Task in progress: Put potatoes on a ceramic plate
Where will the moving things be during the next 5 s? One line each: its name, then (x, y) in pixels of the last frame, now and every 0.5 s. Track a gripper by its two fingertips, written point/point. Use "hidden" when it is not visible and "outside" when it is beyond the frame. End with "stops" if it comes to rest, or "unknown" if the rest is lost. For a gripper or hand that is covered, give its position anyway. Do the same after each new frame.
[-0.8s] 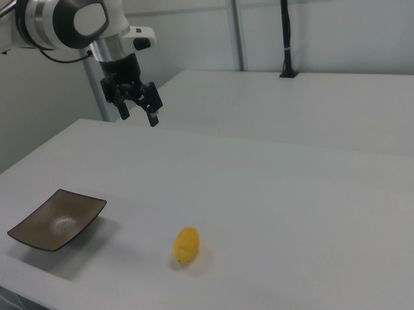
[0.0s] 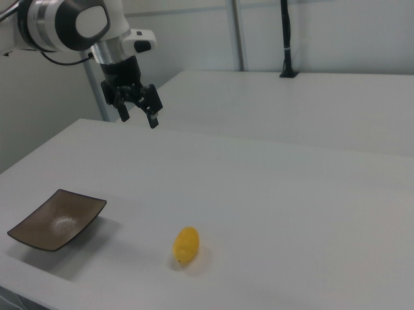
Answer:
yellow potato: (186, 245) (186, 245) (186, 245) (186, 245) (186, 245) (186, 245) (186, 245) (186, 245) (185, 244) (181, 235) (172, 199)
gripper: (154, 127)/(128, 121) (154, 127)/(128, 121) (150, 130)/(123, 125) (134, 157)/(108, 151) (126, 194)/(99, 186) (156, 216)/(129, 208) (178, 228)/(150, 221) (192, 240)/(165, 233) (199, 253)/(174, 247) (197, 254)/(180, 251) (198, 233)/(180, 229)

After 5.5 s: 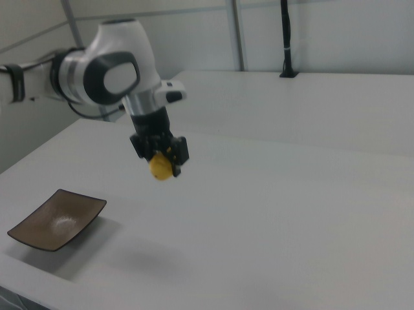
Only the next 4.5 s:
yellow potato: (163, 163) (121, 157) (80, 150) (66, 169) (58, 194) (55, 208) (56, 214) (56, 221) stops
gripper: (179, 178)/(161, 175) (150, 159)/(132, 156) (97, 158)/(80, 156) (63, 178)/(48, 175) (66, 203)/(53, 200) (67, 220)/(52, 216) (73, 209)/(53, 203) (99, 165)/(82, 156) (126, 139)/(111, 127) (150, 136)/(123, 132)

